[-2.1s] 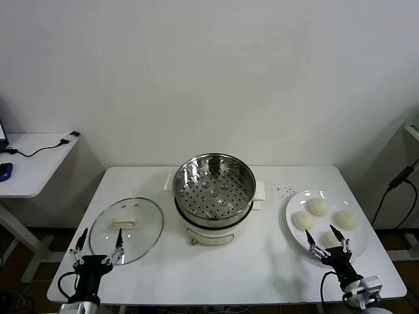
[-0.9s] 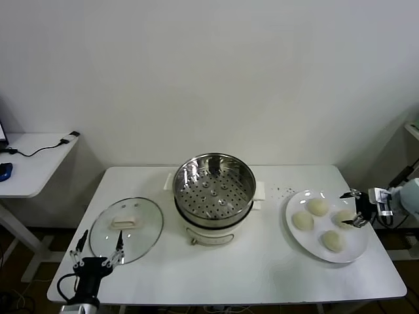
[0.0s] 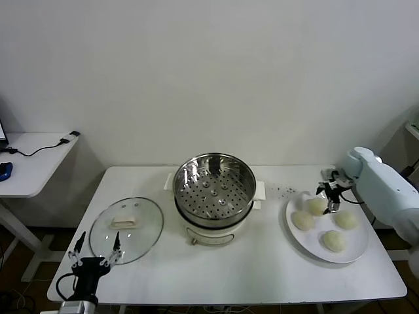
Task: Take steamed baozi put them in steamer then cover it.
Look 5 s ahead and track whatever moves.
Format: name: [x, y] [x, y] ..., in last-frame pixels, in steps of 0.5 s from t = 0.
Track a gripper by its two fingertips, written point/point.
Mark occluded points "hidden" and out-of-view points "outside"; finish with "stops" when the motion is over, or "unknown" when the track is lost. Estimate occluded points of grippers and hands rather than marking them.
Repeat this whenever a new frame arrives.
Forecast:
white baozi: [318, 207] [317, 207] [316, 203] [296, 194] [265, 183] [233, 171] [220, 169] [219, 173] [217, 178] stops
robot's left gripper: [86, 231]/[118, 232] [86, 232]/[117, 232] [85, 234]/[117, 234] [84, 235]/[116, 236] [84, 239]/[116, 239] [82, 242]/[114, 241] [83, 242]/[115, 242] [83, 243]/[115, 243] stops
robot's right gripper: [317, 196]/[323, 216] [316, 199]/[321, 216] [316, 197]/[321, 213] [295, 161]/[305, 176] [243, 139]/[261, 148] [212, 162]/[231, 163] [209, 178]/[227, 177] [207, 177]/[230, 176] [225, 151]/[248, 158] [281, 160]/[292, 182] [305, 201]/[310, 223]

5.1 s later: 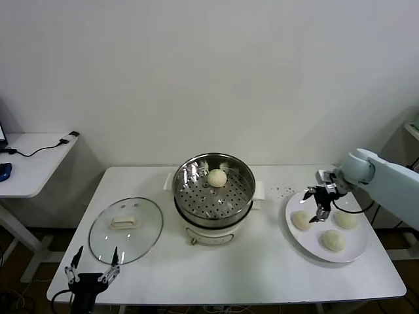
white baozi: [302, 220] [302, 220] [301, 220] [289, 190] [274, 152] [234, 166] [201, 181] [198, 194] stops
robot's left gripper: [84, 246]/[117, 246] [83, 248]/[116, 248] [84, 249]/[116, 249] [86, 248]/[119, 248] [92, 246]/[124, 248] [93, 246]/[126, 249] [91, 249]/[124, 251] [91, 249]/[124, 251] [92, 247]/[124, 249] stops
robot's right gripper: [306, 205]/[310, 226] [302, 211]/[305, 232] [302, 213]/[304, 230] [302, 188]/[304, 205] [264, 144]/[264, 160] [214, 154]/[216, 171] [200, 180]/[202, 197] [198, 188]/[201, 207] [208, 176]/[212, 197] [257, 166]/[264, 188] [308, 198]/[315, 221]

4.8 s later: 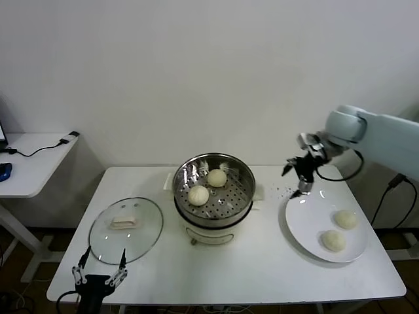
white baozi: [333, 241] [333, 241] [333, 241] [324, 223] [316, 204] [273, 181] [234, 178] [223, 204] [219, 211] stops
robot's left gripper: [92, 245]/[125, 248] [93, 248]/[126, 250] [93, 250]/[125, 253] [93, 251]/[125, 254] [92, 253]/[124, 256] [91, 255]/[123, 258] [90, 256]/[122, 259] [89, 261]/[121, 263] [89, 261]/[121, 263] [90, 257]/[122, 260] [93, 253]/[125, 256]
robot's right gripper: [293, 183]/[299, 206] [322, 217]/[329, 240] [328, 229]/[336, 251] [329, 231]/[335, 249] [311, 200]/[321, 216] [256, 157]/[274, 167] [222, 182]/[242, 183] [212, 210]/[233, 208] [207, 215]/[232, 212] [216, 187]/[241, 188] [267, 159]/[284, 178]

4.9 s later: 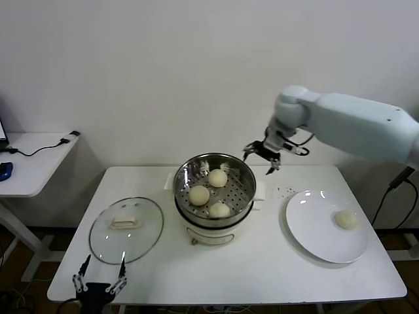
white baozi: [346, 219] [346, 219] [346, 219] [346, 219] [346, 219] [336, 205] [293, 168] [260, 161] [241, 179] [235, 190] [235, 192]
robot's left gripper: [92, 254]/[124, 256] [96, 251]/[127, 254] [96, 250]/[128, 253] [97, 250]/[129, 253] [98, 250]/[129, 253] [98, 250]/[130, 254] [102, 249]/[133, 253] [103, 249]/[135, 254] [102, 250]/[133, 255] [103, 249]/[134, 254] [103, 247]/[135, 251]
robot's right gripper: [253, 160]/[274, 175] [309, 180]/[318, 202] [339, 200]/[347, 221] [345, 208]/[353, 229] [344, 212]/[351, 231] [338, 201]/[342, 218] [291, 153]/[294, 170] [242, 152]/[245, 170] [235, 174]/[239, 192] [236, 184]/[240, 202] [236, 176]/[240, 196]

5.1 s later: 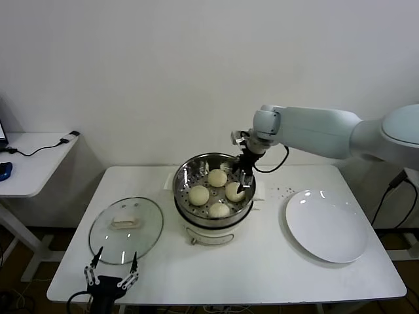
glass lid with cream handle: [126, 231] [126, 231] [126, 231] [126, 231] [126, 231] [126, 231] [126, 231] [126, 231] [124, 229] [106, 223] [134, 209]
robot's left gripper: [104, 246]/[136, 251] [101, 241]/[133, 246] [95, 231]/[128, 236] [90, 221]/[121, 231] [110, 217]/[123, 233] [119, 213]/[126, 228] [119, 204]/[126, 219] [120, 202]/[124, 212] [121, 207]/[122, 209] [104, 200]/[105, 201] [90, 175]/[91, 177]
robot's right gripper: [235, 173]/[239, 193] [227, 150]/[226, 172] [243, 130]/[230, 150] [271, 147]/[252, 159] [300, 180]/[279, 187] [313, 199]/[291, 205] [315, 208]/[293, 214] [312, 213]/[291, 220] [312, 216]/[291, 222] [316, 214]/[295, 221] [317, 211]/[296, 218]

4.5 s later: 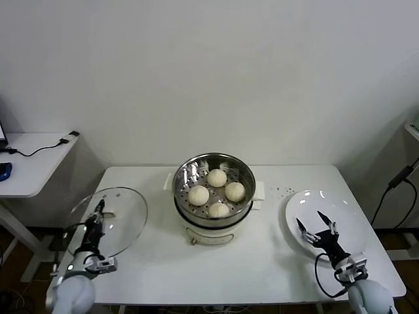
glass lid with cream handle: [106, 223] [134, 209] [161, 195] [189, 181] [203, 183] [217, 184] stops
robot's left gripper: [104, 200]/[105, 201] [90, 175]/[91, 177] [136, 151]/[137, 153] [186, 154]/[186, 156] [211, 156]/[211, 158] [214, 158]/[214, 160] [212, 160]/[212, 162] [211, 161]/[211, 163] [210, 159]/[211, 167] [204, 157]/[207, 177] [176, 163]/[188, 183]
robot's right gripper: [316, 214]/[295, 221] [317, 211]/[296, 218] [318, 207]/[296, 214] [321, 206]/[300, 213] [322, 206]/[301, 212] [321, 207]/[300, 213] [321, 207]/[300, 213] [321, 207]/[300, 214] [322, 205]/[301, 213] stops

